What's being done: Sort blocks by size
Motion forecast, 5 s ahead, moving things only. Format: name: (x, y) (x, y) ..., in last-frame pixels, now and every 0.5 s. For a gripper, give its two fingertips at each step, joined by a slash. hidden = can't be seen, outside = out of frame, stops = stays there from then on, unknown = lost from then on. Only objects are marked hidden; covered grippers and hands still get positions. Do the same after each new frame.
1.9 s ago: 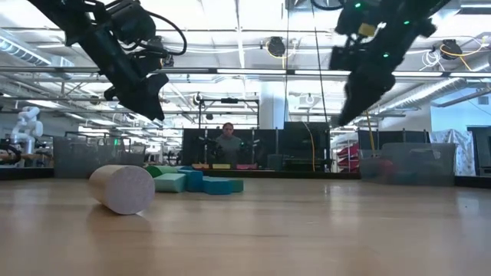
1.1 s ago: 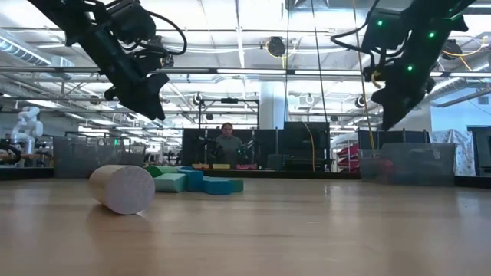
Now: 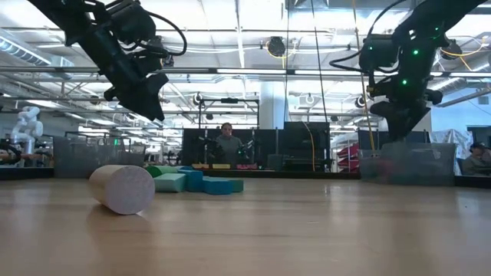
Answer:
blue rounded block: (186, 174) (186, 174) (186, 174) (186, 174) (186, 174) (186, 174) (186, 174) (186, 174) (185, 174) (183, 167) (180, 154)
robot's left gripper: (154, 119)/(163, 119) (154, 119)/(163, 119) (155, 118)/(163, 118) (156, 118)/(164, 118) (157, 119)/(165, 119) (163, 120)/(169, 118) (157, 124)/(162, 123) (156, 124)/(161, 123) (159, 123)/(162, 123) (163, 127)/(162, 125) (165, 131)/(162, 128)
robot's right gripper: (394, 141)/(404, 136) (382, 134)/(391, 130) (341, 112)/(348, 114) (303, 103)/(308, 108) (254, 114)/(258, 119) (211, 136)/(215, 139) (173, 150)/(186, 151) (176, 168)/(191, 169) (183, 180)/(193, 179) (182, 174)/(188, 172) (175, 141)/(180, 141)

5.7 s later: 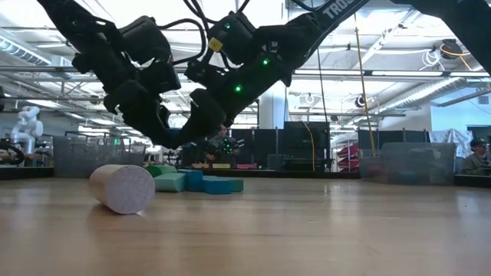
blue rounded block: (176, 137) (176, 136) (151, 113) (81, 73) hidden hidden hidden hidden hidden hidden hidden
long green rectangular block: (226, 185) (226, 185) (226, 185) (226, 185) (223, 177) (220, 168) (218, 162) stops
flat blue plank block: (216, 182) (216, 182) (216, 182) (216, 182) hidden hidden hidden hidden (224, 182) (231, 177) (247, 151)
robot's left gripper: (176, 148)/(171, 147) (176, 146)/(173, 146) (150, 126)/(151, 122) (83, 93)/(85, 85) outside outside outside outside outside outside (80, 64)/(76, 54)
robot's right gripper: (174, 142)/(178, 141) (183, 146)/(189, 144) (212, 151)/(211, 146) (214, 152)/(206, 145) (215, 153)/(204, 143) (215, 169)/(199, 156) (214, 183)/(197, 169) (223, 196)/(207, 186) (243, 199)/(230, 194) (244, 199)/(239, 198) (241, 148)/(237, 148)

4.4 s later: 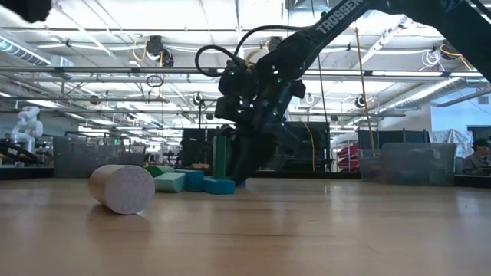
flat blue plank block: (229, 182) (240, 156) (274, 133) (326, 113) (377, 92) (381, 120) (298, 91) (255, 82) (251, 76) stops
robot's left gripper: outside (57, 65)/(51, 55) (112, 61)/(111, 56) (124, 57)/(124, 53) (135, 57)/(138, 55) (139, 60)/(141, 60) (145, 60)/(148, 58) (188, 74)/(193, 73) (229, 81)/(240, 82) (240, 76)/(247, 74) (243, 77)/(246, 76)
robot's right gripper: (244, 200)/(238, 198) (241, 158)/(237, 158) (281, 135)/(277, 136) (343, 99)/(337, 102) (388, 92)/(382, 94) (393, 121)/(387, 123) (306, 98)/(302, 99) (259, 88)/(257, 90) (253, 82)/(252, 83) stops

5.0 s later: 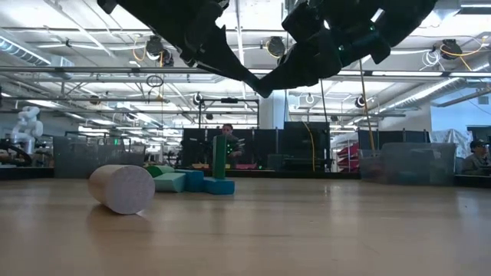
long green rectangular block: (219, 163) (219, 163) (219, 163) (219, 163) (218, 163) (218, 163) (218, 163) (212, 150) (210, 139) (209, 136) (204, 134)
flat blue plank block: (251, 79) (201, 90) (151, 101) hidden hidden hidden hidden hidden hidden hidden hidden
robot's left gripper: (243, 77)/(246, 76) (219, 85)/(223, 86) (145, 98)/(150, 100) (111, 107)/(118, 111) (124, 117)/(134, 121) (123, 115)/(133, 121) (147, 111)/(153, 114) (185, 98)/(185, 96) (199, 109)/(197, 105) (210, 123)/(209, 122) (212, 121)/(211, 120)
robot's right gripper: (254, 86)/(253, 87) (259, 101)/(259, 101) (247, 130)/(248, 133) (234, 127)/(234, 132) (237, 128)/(234, 134) (217, 144)/(219, 149) (205, 163)/(209, 164) (207, 158)/(208, 158) (206, 139)/(206, 140) stops

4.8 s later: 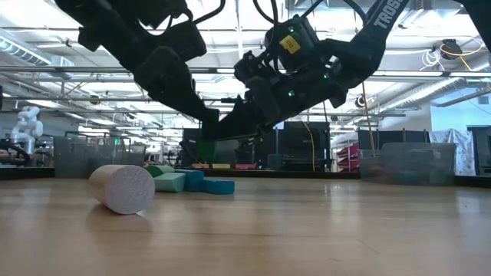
long green rectangular block: (209, 136) (197, 130) (159, 111) hidden hidden hidden hidden hidden hidden hidden hidden
green rounded block: (160, 176) (160, 176) (160, 176) (160, 176) (160, 176) (160, 176) (160, 176) (158, 176) (157, 176) (162, 130) (167, 71)
mint green block: (169, 182) (169, 182) (169, 182) (169, 182) (169, 182) (169, 182) (169, 182) (159, 186) stops
robot's left gripper: (212, 121)/(211, 121) (200, 116)/(200, 116) (161, 101)/(163, 102) (124, 103)/(126, 105) (113, 109)/(119, 113) (111, 113)/(118, 117) (131, 117)/(136, 114) (133, 112)/(137, 109) (139, 108)/(141, 104) (151, 84)/(147, 80) (162, 57)/(150, 51)
robot's right gripper: (204, 135)/(205, 136) (205, 139)/(208, 142) (206, 141)/(210, 145) (206, 142)/(210, 145) (202, 136)/(205, 140) (200, 133)/(203, 137) (162, 145)/(170, 145) (148, 179)/(163, 175) (153, 180)/(164, 178) (154, 133)/(159, 144) (170, 53)/(154, 86)

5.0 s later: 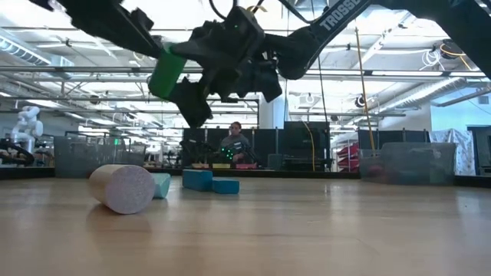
green rounded block: (167, 71) (167, 71) (167, 67) (109, 59) (42, 50) hidden hidden hidden hidden hidden hidden
flat blue rectangular block: (223, 186) (223, 186) (223, 186) (223, 186) (223, 186) (223, 186) (223, 186) (223, 186) (223, 186) (232, 186) (242, 186)
robot's left gripper: (162, 57)/(150, 51) (184, 86)/(163, 86) (182, 83)/(172, 84) (171, 61)/(166, 56) (25, 76)/(21, 59) outside outside outside outside outside outside
robot's right gripper: (170, 53)/(154, 86) (167, 49)/(152, 83) (170, 45)/(154, 81) (169, 61)/(157, 98) (175, 127)/(175, 151) (181, 149)/(182, 166) (180, 133)/(181, 149) (194, 141)/(193, 151) (191, 152)/(198, 157) (184, 171)/(200, 177) (191, 181)/(202, 183)

